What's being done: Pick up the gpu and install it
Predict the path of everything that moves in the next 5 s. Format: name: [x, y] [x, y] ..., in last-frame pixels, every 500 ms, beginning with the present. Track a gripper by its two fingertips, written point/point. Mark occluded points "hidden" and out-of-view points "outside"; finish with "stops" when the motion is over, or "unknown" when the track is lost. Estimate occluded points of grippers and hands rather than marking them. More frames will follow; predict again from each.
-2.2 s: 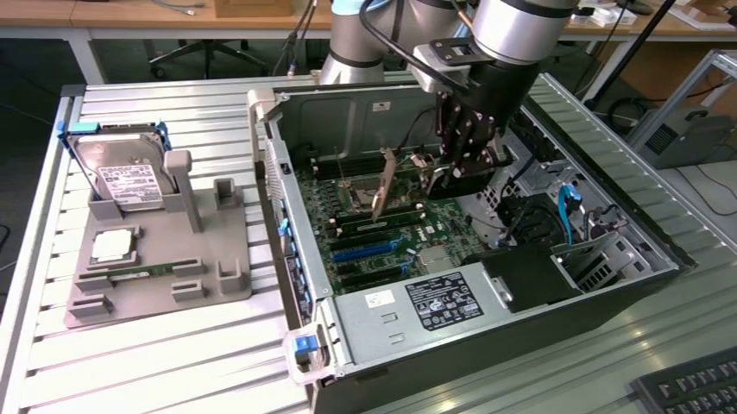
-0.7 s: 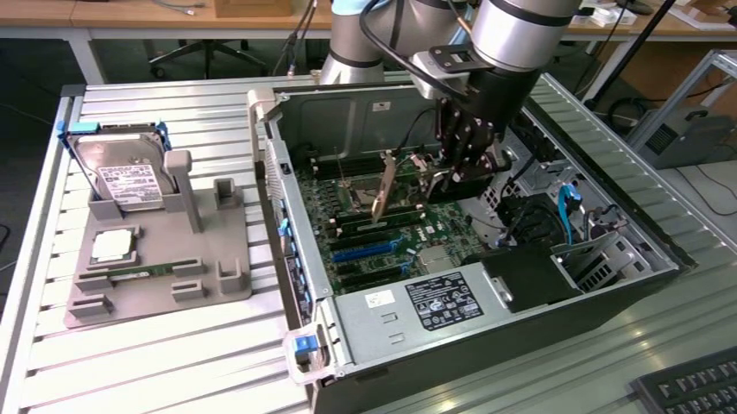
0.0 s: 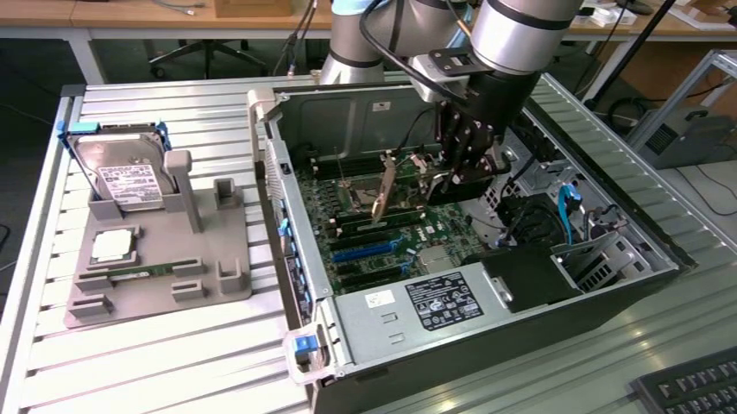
graphics card: [440, 187] [440, 189] [440, 191] [439, 193] [438, 195] [438, 197] [438, 198] stops
robot gripper: [458, 183]/[454, 175] [458, 184]/[453, 176] [457, 186]/[452, 178] [457, 188]/[452, 180] [456, 190]/[452, 182] [456, 192]/[451, 184] [456, 194]/[451, 186] [456, 195]/[451, 187] stops

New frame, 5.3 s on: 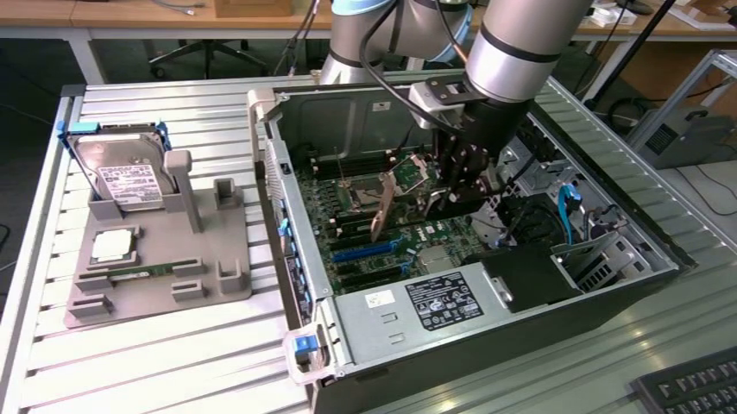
graphics card: [436, 204] [436, 205] [435, 206] [434, 207] [433, 208] [433, 210] [432, 211] [430, 212] [427, 213] stops
robot gripper: [454, 200]/[449, 192] [453, 201]/[449, 193] [453, 202]/[448, 194] [453, 203]/[448, 195] [452, 206]/[447, 197] [451, 208]/[446, 200] [449, 209]/[445, 201] [447, 209]/[442, 201] [444, 209]/[440, 201] stops

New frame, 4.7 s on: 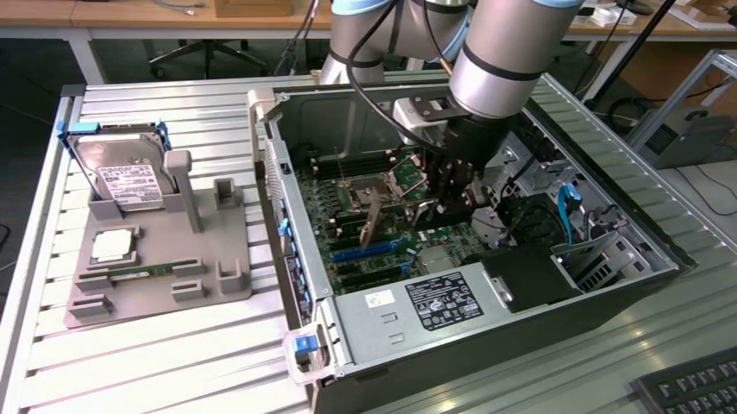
graphics card: [424, 213] [422, 213] [420, 213] [419, 214] [417, 215] [416, 216] [414, 217] stops
robot gripper: [441, 210]/[436, 202] [439, 211]/[434, 203] [436, 212]/[432, 204] [435, 212]/[430, 204] [433, 213]/[429, 205] [432, 214]/[427, 206] [431, 214]/[426, 206] stops

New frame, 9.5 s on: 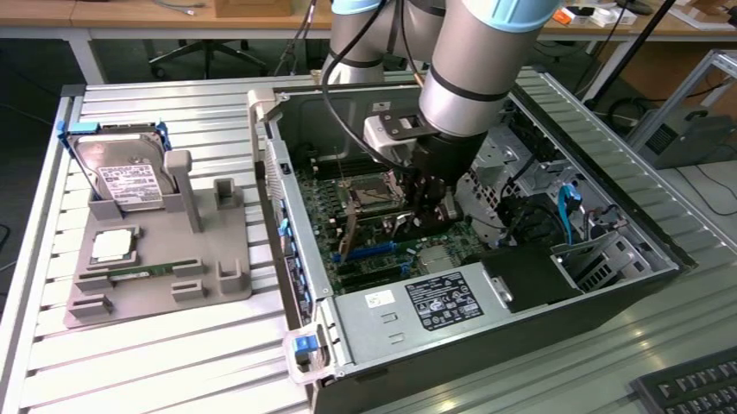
graphics card: [401, 227] [399, 227] [398, 228] [397, 229] [393, 229] [387, 228] [382, 228] [377, 228] [374, 227] [370, 227] [364, 228]
robot gripper: [417, 224]/[412, 216] [416, 225]/[411, 217] [414, 226]/[410, 218] [413, 226]/[408, 218] [409, 226]/[404, 218] [403, 226]/[399, 217] [397, 225]/[394, 217] [391, 224]/[388, 216] [389, 223]/[386, 215] [385, 224]/[381, 215] [379, 224]/[375, 216]

